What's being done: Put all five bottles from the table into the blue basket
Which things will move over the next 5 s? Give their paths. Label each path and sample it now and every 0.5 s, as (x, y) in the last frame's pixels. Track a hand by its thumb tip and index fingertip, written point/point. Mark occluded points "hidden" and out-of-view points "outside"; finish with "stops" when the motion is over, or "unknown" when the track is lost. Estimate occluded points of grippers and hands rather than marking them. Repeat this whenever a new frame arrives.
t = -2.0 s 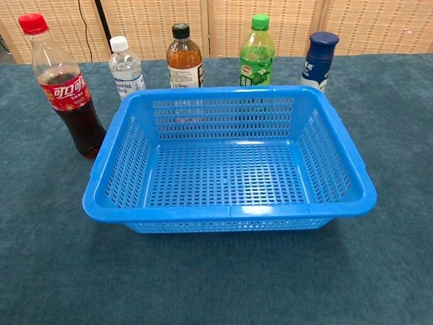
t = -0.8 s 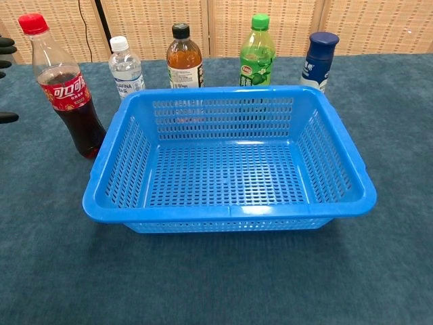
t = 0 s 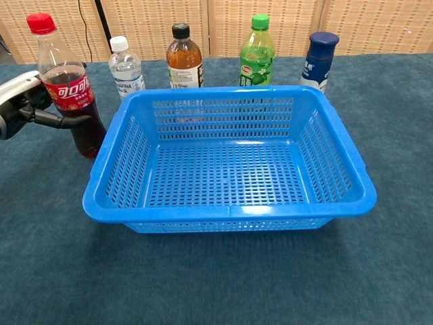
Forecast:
red-capped Coca-Cola bottle: (70, 90) (51, 78) (15, 35) (68, 17) (147, 84) (173, 128) (147, 126) (124, 139) (129, 141) stops
left robot hand: (91, 119)/(85, 65) (75, 104)/(76, 74) (34, 59)/(37, 24) (91, 32)/(105, 0) (166, 120)/(179, 81) (185, 168)/(201, 117) (153, 138)/(169, 56) (122, 116)/(137, 25) outside (29, 77)/(26, 12) (61, 90)/(55, 34)

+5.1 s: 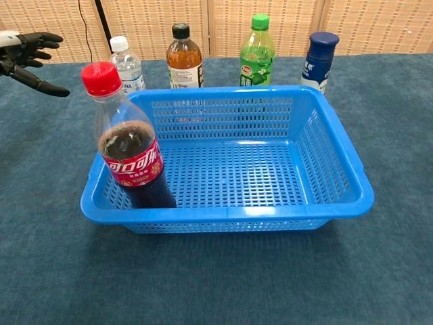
red-capped Coca-Cola bottle: (131, 142) (131, 142) (131, 142) (131, 142) (131, 142) (131, 142) (131, 142) (118, 156) (124, 148) (127, 145) (128, 144)
clear water bottle with white cap: (129, 83) (129, 83) (129, 82) (125, 70) (119, 44) (98, 5) (148, 65) (170, 121) (153, 137) stops
left robot hand: (69, 93)/(62, 39) (108, 94)/(107, 48) (129, 85)/(125, 47) (131, 63)/(126, 33) (124, 35)/(125, 7) outside (161, 77)/(191, 33) (181, 109)/(206, 62) (157, 83)/(177, 31) (76, 0)/(91, 0) outside

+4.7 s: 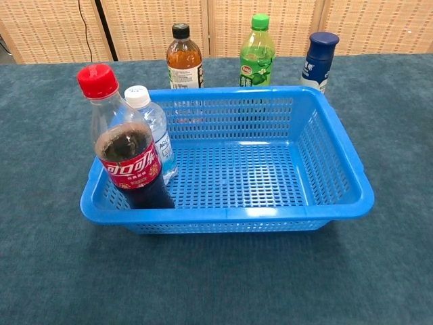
navy and white yogurt bottle: (315, 77) (315, 77) (315, 77) (315, 77) (315, 77) (325, 61) (336, 41) (350, 8) (339, 66) (313, 127) (298, 129)
right robot hand: outside (431, 62)/(432, 10) (376, 70)/(375, 19) (335, 79)/(333, 31) (314, 88)/(317, 45) (316, 68)/(325, 32) (324, 42)/(336, 18) (348, 0)/(350, 0) (319, 83)/(312, 49) (297, 148)/(285, 108) (329, 124)/(288, 26)

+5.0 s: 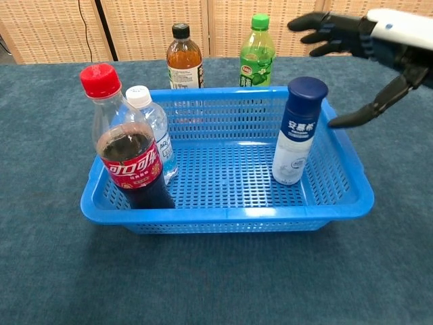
green tea bottle with green cap: (256, 68) (256, 68) (256, 68) (256, 68) (258, 65) (261, 53) (280, 17) (289, 41) (275, 83) (261, 119) (261, 119)
navy and white yogurt bottle: (298, 129) (302, 132) (302, 132) (302, 132) (302, 132) (302, 132) (302, 132) (302, 132) (316, 150) (336, 184) (335, 184)
right robot hand: (329, 124)/(288, 26) (358, 46)/(338, 4) (308, 58)/(295, 10) (268, 72)/(263, 22) (254, 67)/(259, 26) (250, 51)/(262, 18) outside (287, 43)/(273, 7) (296, 71)/(268, 16) (310, 93)/(267, 18) outside

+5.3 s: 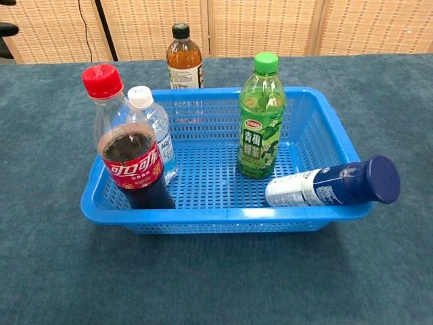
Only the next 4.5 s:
amber tea bottle with black cap: (186, 76) (186, 76) (186, 76) (190, 72) (194, 47) (197, 13) (178, 22) (191, 55) (215, 177) (212, 169)
navy and white yogurt bottle: (334, 184) (334, 184) (334, 184) (334, 184) (334, 184) (334, 184) (334, 184) (333, 184) (319, 188) (316, 186)
left robot hand: (18, 30)/(24, 0) (89, 53)/(100, 0) (146, 71)/(151, 24) (178, 81)/(182, 45) (185, 54)/(192, 32) (184, 9)/(196, 4) (159, 22)/(177, 0) (170, 56)/(188, 10) (162, 53)/(191, 7) (87, 3)/(101, 0)

